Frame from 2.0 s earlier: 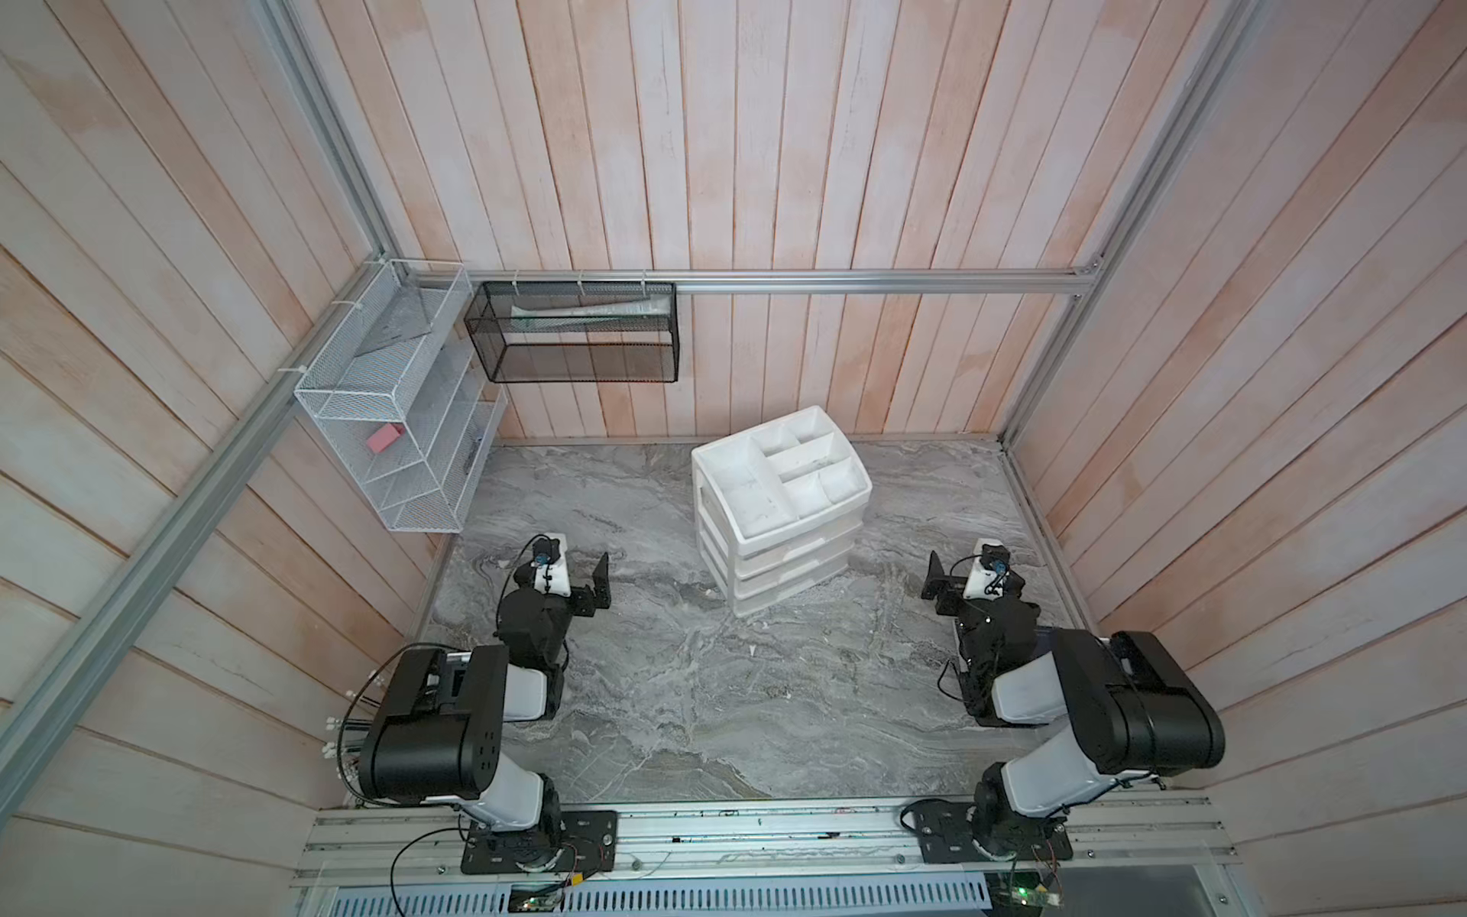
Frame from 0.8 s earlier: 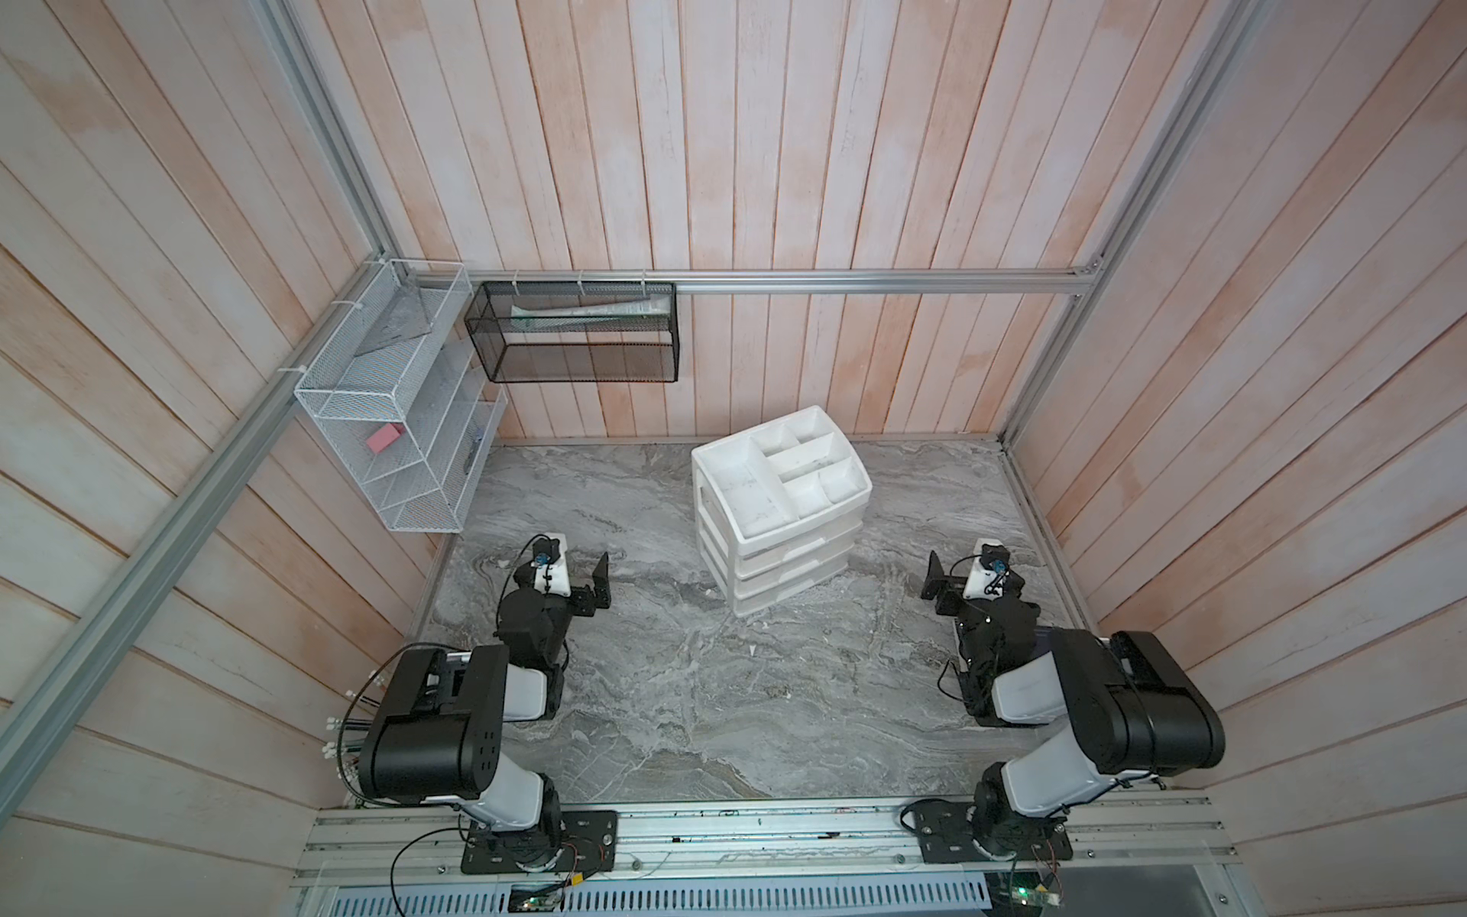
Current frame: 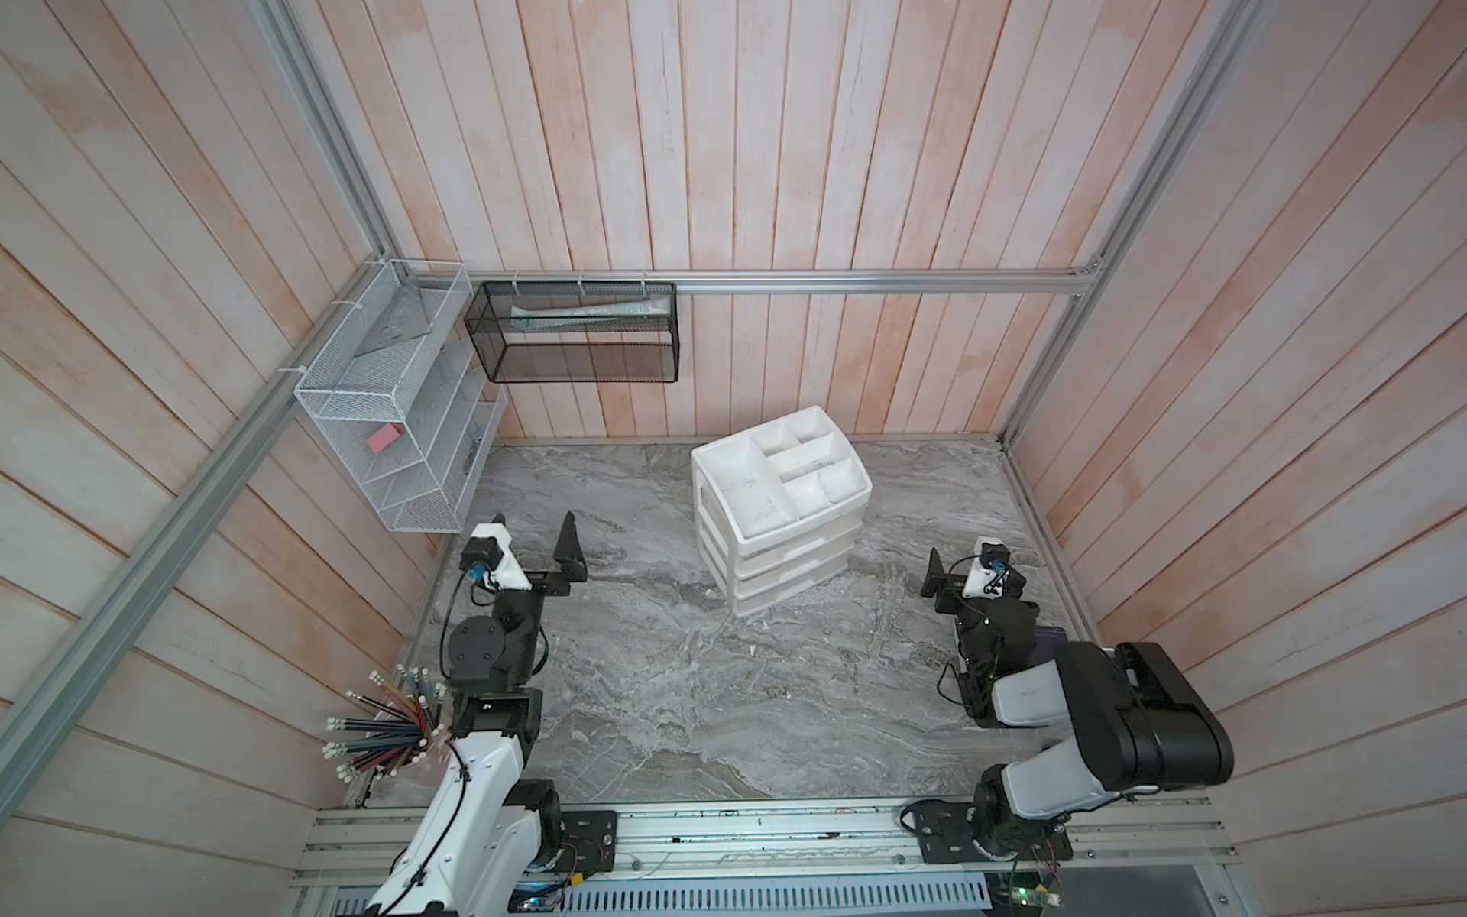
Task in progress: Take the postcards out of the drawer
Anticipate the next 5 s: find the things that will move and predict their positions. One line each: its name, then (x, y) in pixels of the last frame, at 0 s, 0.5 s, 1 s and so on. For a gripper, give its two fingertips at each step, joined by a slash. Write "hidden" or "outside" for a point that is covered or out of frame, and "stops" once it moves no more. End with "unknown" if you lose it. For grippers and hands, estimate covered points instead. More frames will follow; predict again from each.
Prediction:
robot's left gripper: (504, 515)/(569, 514) (589, 414)/(651, 428) (698, 376)/(742, 401) (721, 401)/(752, 425) (717, 417)/(742, 438) (719, 433)/(735, 447) (714, 432)/(731, 447) (707, 428)/(725, 444) (708, 433)/(722, 449) (709, 442)/(720, 453) (703, 451)/(711, 459)
robot's right gripper: (935, 551)/(993, 556) (958, 476)/(1012, 485) (913, 516)/(949, 525) (891, 540)/(921, 549) (889, 547)/(919, 556) stops

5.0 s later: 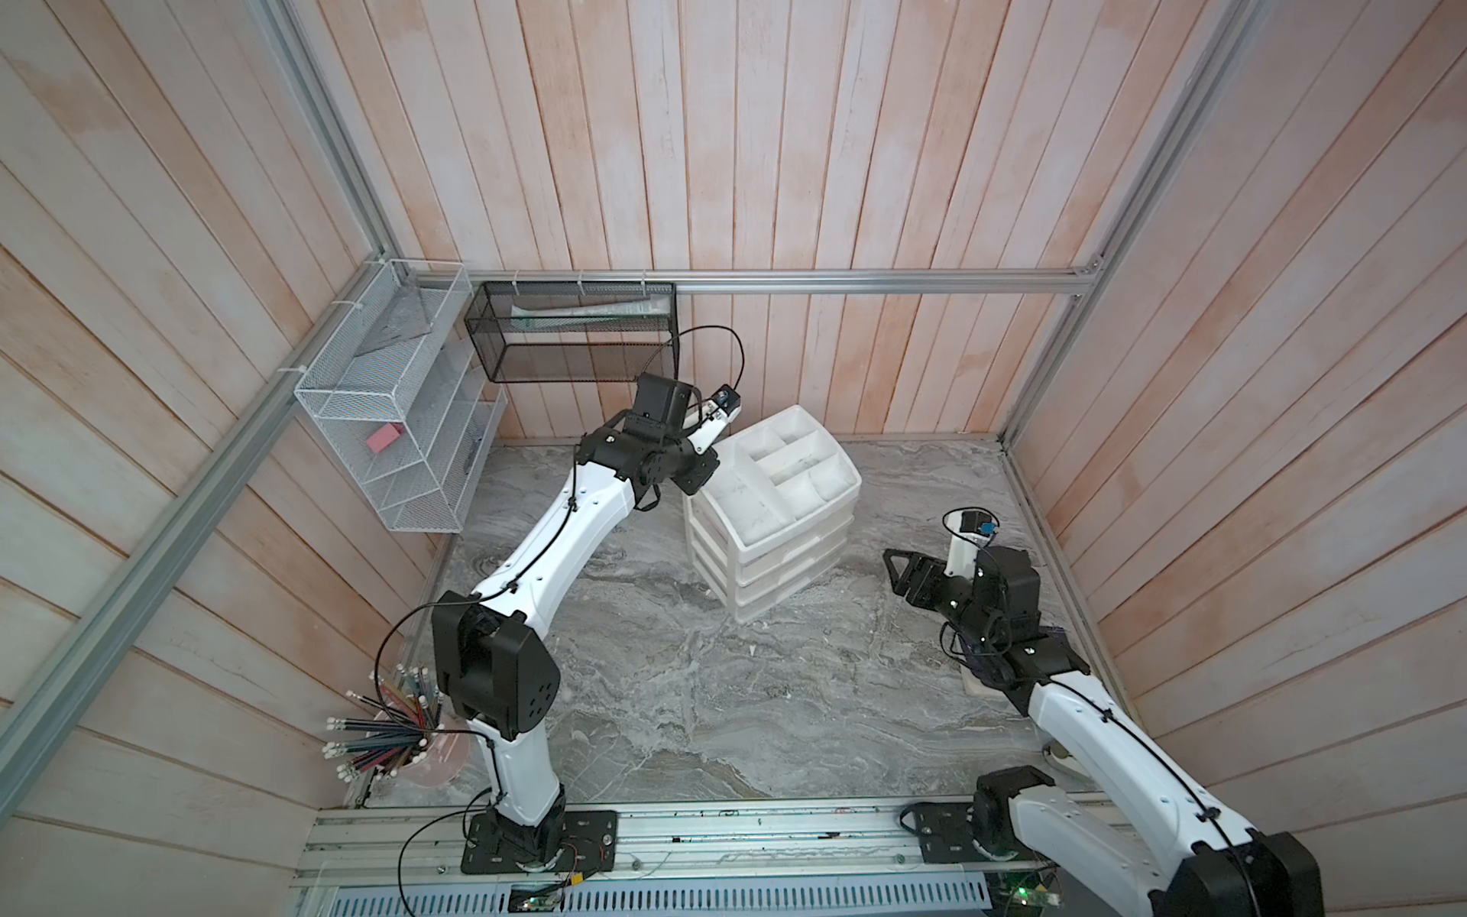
white plastic drawer organizer: (770, 509) (759, 509) (730, 518) (713, 523) (713, 523) (713, 523) (712, 524) (711, 530) (703, 533) (695, 537) (692, 539)
clear plastic drawer: (777, 504) (763, 504) (733, 509) (718, 514) (718, 514) (718, 514) (717, 515) (713, 520) (706, 523) (697, 526) (694, 527)
robot's left gripper: (702, 452)/(710, 460) (690, 467)/(696, 472) (664, 497)/(674, 502) (652, 497)/(676, 509) (658, 474)/(683, 484) (664, 458)/(683, 463) (669, 463)/(681, 466) (672, 467)/(676, 467) (663, 471)/(666, 472) (645, 484)/(650, 484) (644, 484)/(648, 484)
robot's right gripper: (888, 552)/(918, 561) (884, 553)/(914, 562) (876, 549)/(906, 556) (872, 544)/(901, 551) (871, 538)/(900, 545) (864, 534)/(891, 541) (850, 538)/(876, 544) (840, 539)/(866, 544) (819, 536)/(840, 541) (811, 536)/(829, 541) (791, 541)/(802, 547)

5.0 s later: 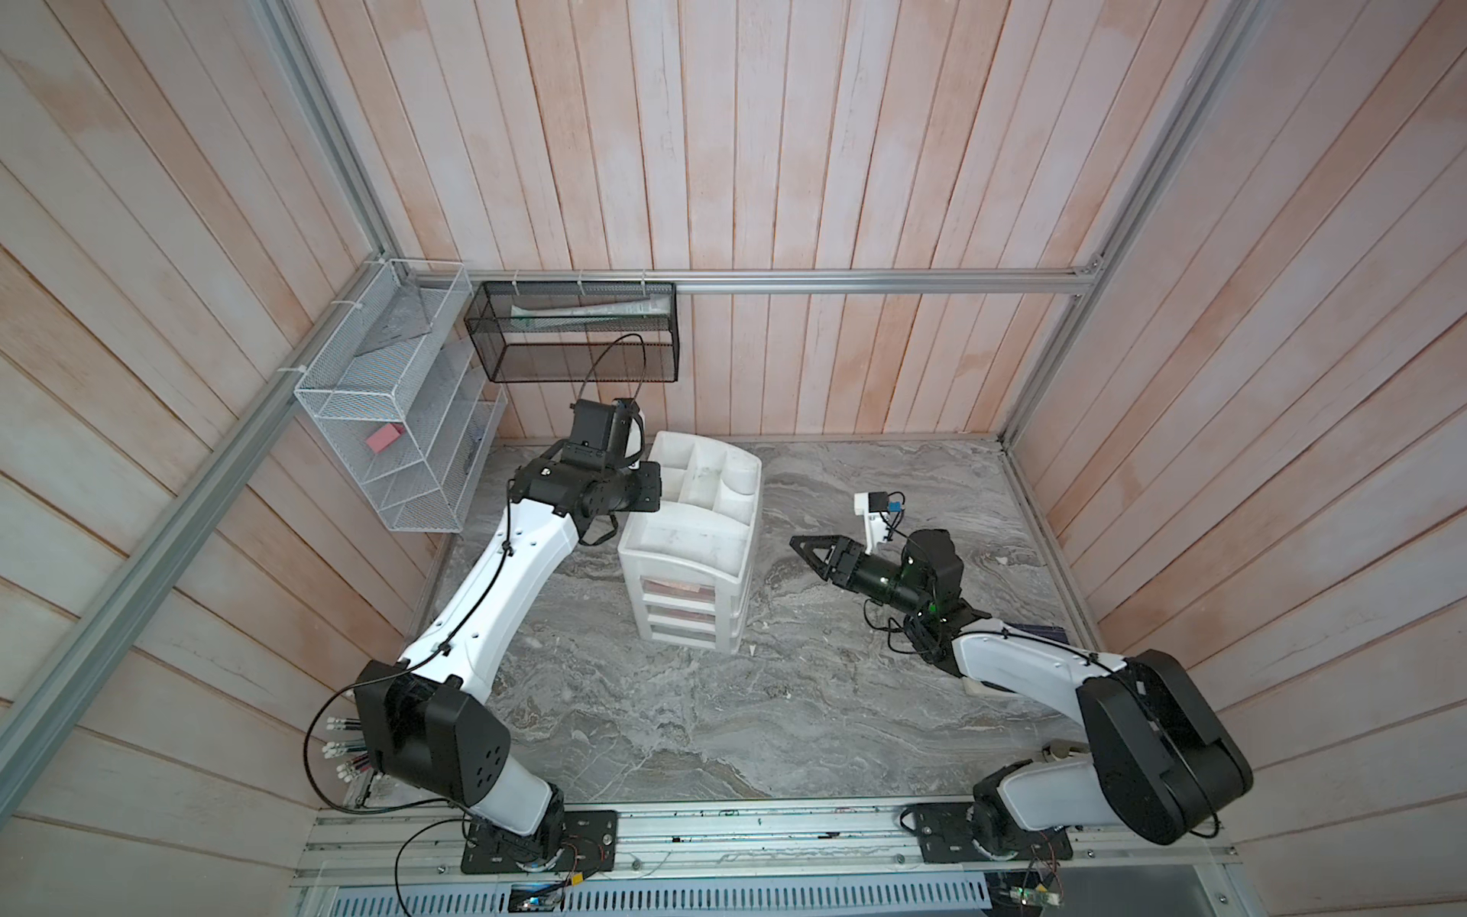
robot's right gripper: (793, 541)/(804, 546) (770, 544)/(774, 552) (761, 531)/(760, 540) (756, 529)/(755, 539) (752, 528)/(752, 539) (746, 527)/(746, 538) (767, 528)/(764, 536) (771, 527)/(770, 535) (748, 532)/(749, 541) (745, 529)/(745, 539) (759, 532)/(756, 541)

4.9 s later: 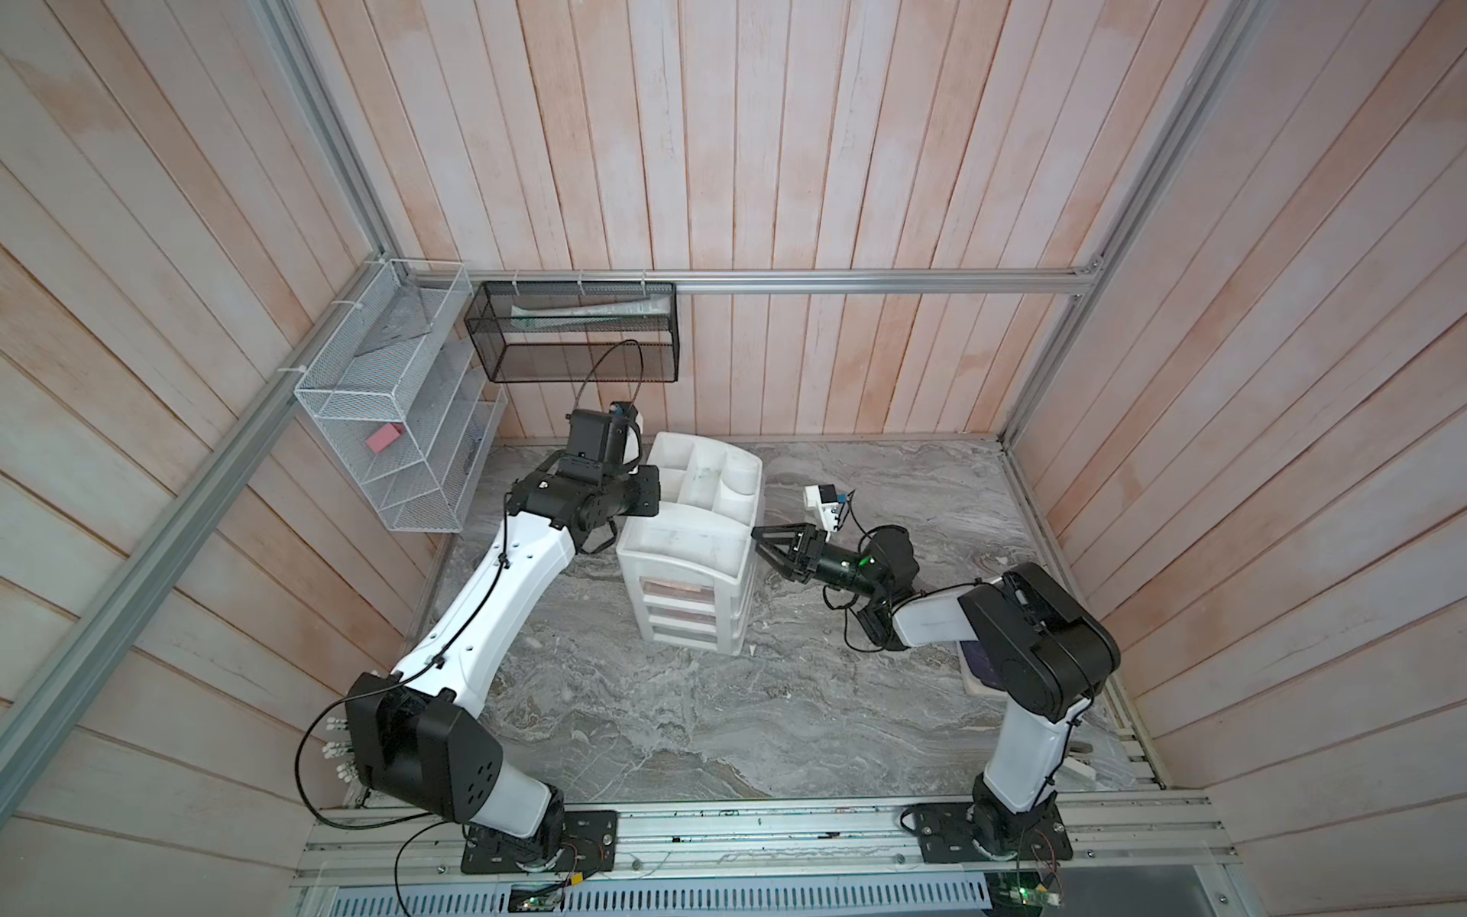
robot's left gripper: (643, 484)/(647, 484) (641, 485)/(645, 486) (640, 486)/(644, 486) (641, 486)/(645, 486) (632, 484)/(636, 484) (619, 485)/(623, 484) (619, 484)/(623, 483) (621, 483)/(625, 483) (622, 483)/(626, 482) (617, 483)/(621, 483) (609, 484)/(613, 483)

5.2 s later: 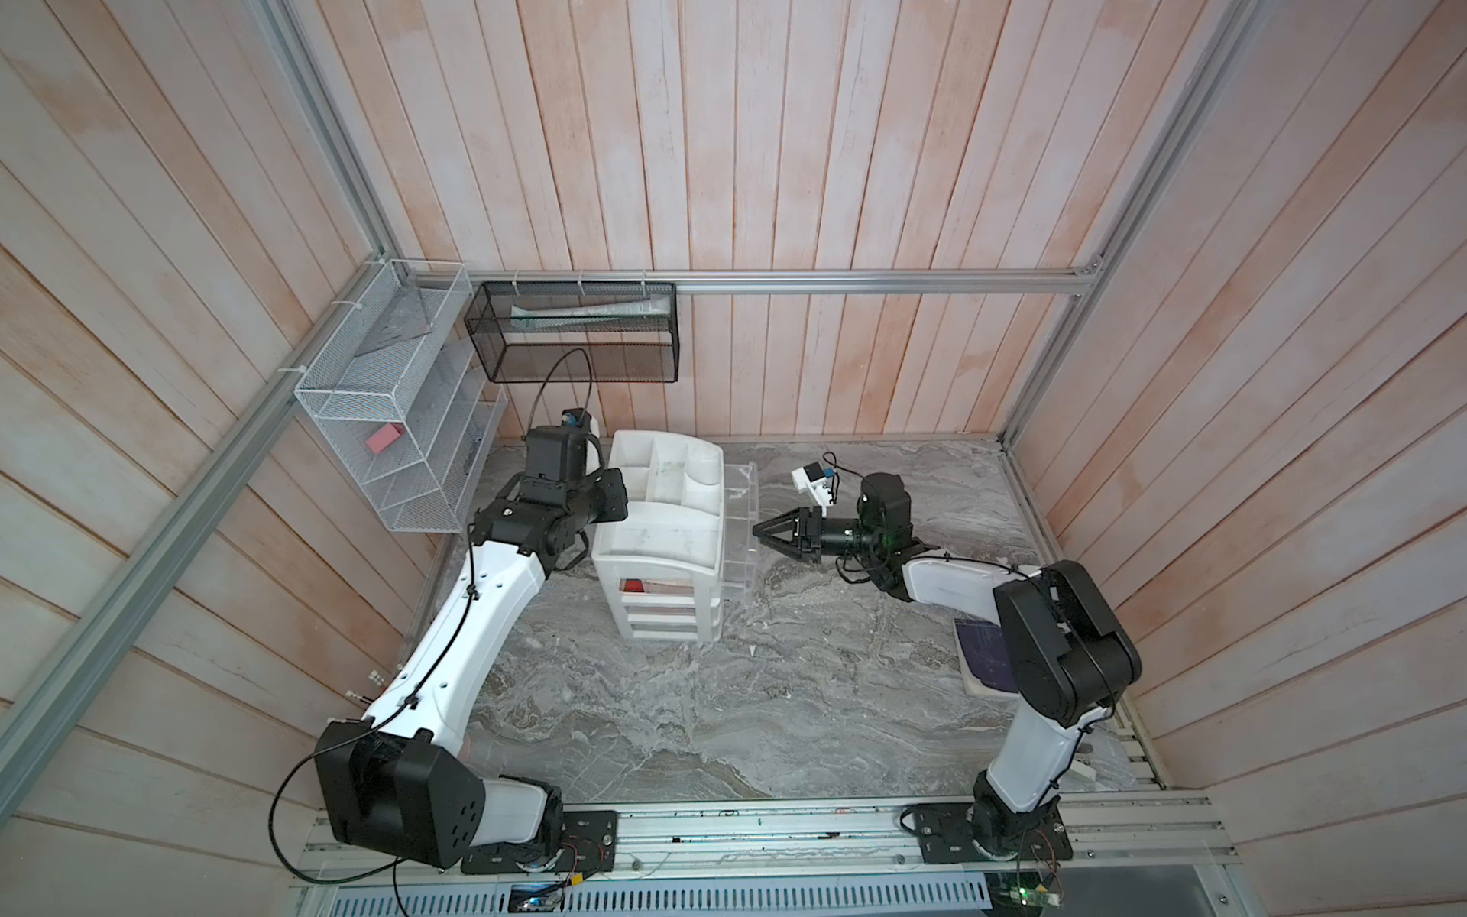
robot's right gripper: (755, 530)/(757, 536) (765, 530)/(768, 535) (771, 530)/(774, 535) (778, 530)/(781, 535) (780, 528)/(783, 533) (786, 513)/(793, 519) (767, 476)/(782, 478) (719, 507)/(741, 505) (710, 520)/(734, 516) (704, 529)/(731, 524) (699, 537)/(722, 531)

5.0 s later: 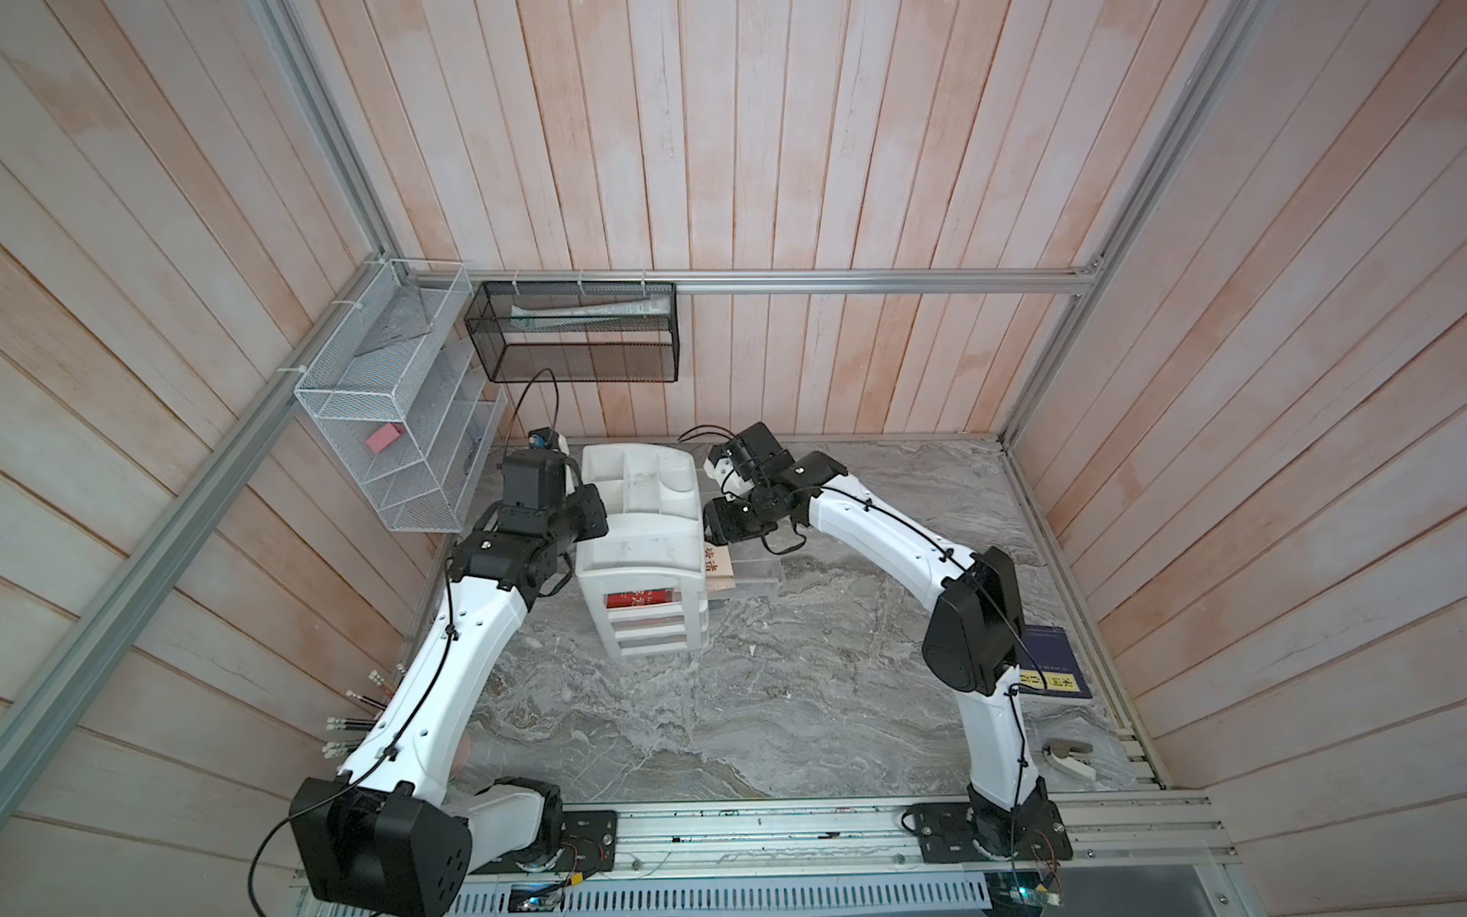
beige postcard with red characters: (711, 550) (708, 559) (707, 557) (706, 551) (708, 548) (711, 547) (716, 540) (723, 522) (738, 501) (753, 481) (763, 486)
robot's left gripper: (585, 500)/(589, 500) (585, 501)/(588, 500) (585, 500)/(589, 499) (585, 500)/(589, 500) (585, 500)/(589, 500) (585, 500)/(588, 500) (579, 499)/(587, 498) (572, 493)/(588, 491) (570, 463)/(591, 462) (647, 418)/(670, 426) (720, 441)/(737, 458)
robot's right gripper: (699, 537)/(722, 531) (705, 536)/(721, 534) (703, 529)/(715, 529) (704, 530)/(714, 531) (708, 531)/(711, 531) (712, 531)/(712, 531) (721, 521)/(721, 521) (735, 499)/(735, 500) (748, 488)/(748, 488) (770, 450)/(771, 450) (765, 474)/(765, 474)

